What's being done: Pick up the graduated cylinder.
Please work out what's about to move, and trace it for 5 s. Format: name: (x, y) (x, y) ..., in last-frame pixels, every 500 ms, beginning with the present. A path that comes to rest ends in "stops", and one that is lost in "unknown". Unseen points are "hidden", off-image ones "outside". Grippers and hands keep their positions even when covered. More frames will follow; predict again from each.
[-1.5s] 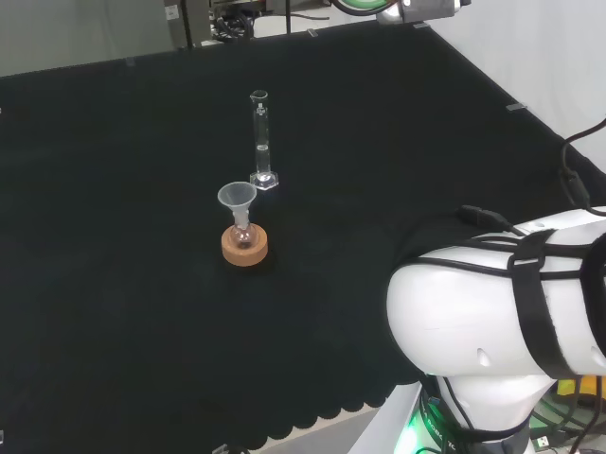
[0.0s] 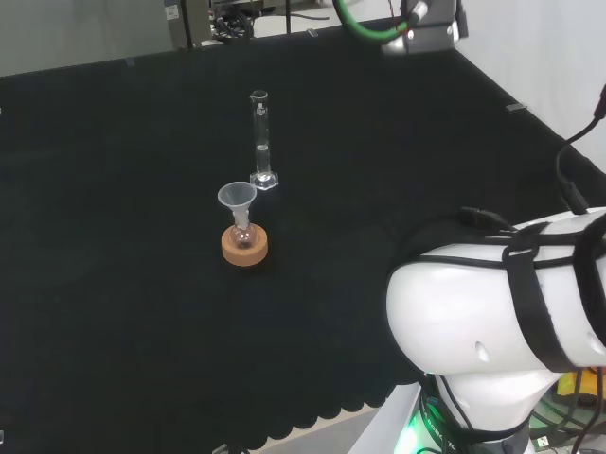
robot's hand: outside (301, 6) (282, 65) (280, 93) (288, 88) (284, 120) (280, 123) (270, 132) (263, 136) (260, 139) (257, 141)

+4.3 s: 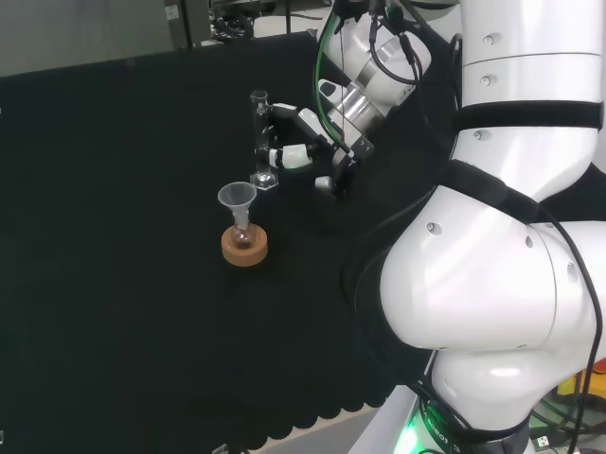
clear glass graduated cylinder: (262, 142) (262, 142) (262, 142) (262, 142) (262, 142) (262, 142) (264, 141) (267, 141) (269, 140) (272, 135) (276, 130)
robot's hand: (261, 138) (258, 141) (255, 142) (250, 138) (248, 137) (249, 138) (249, 139) (254, 144) (257, 140) (254, 139) (257, 128)

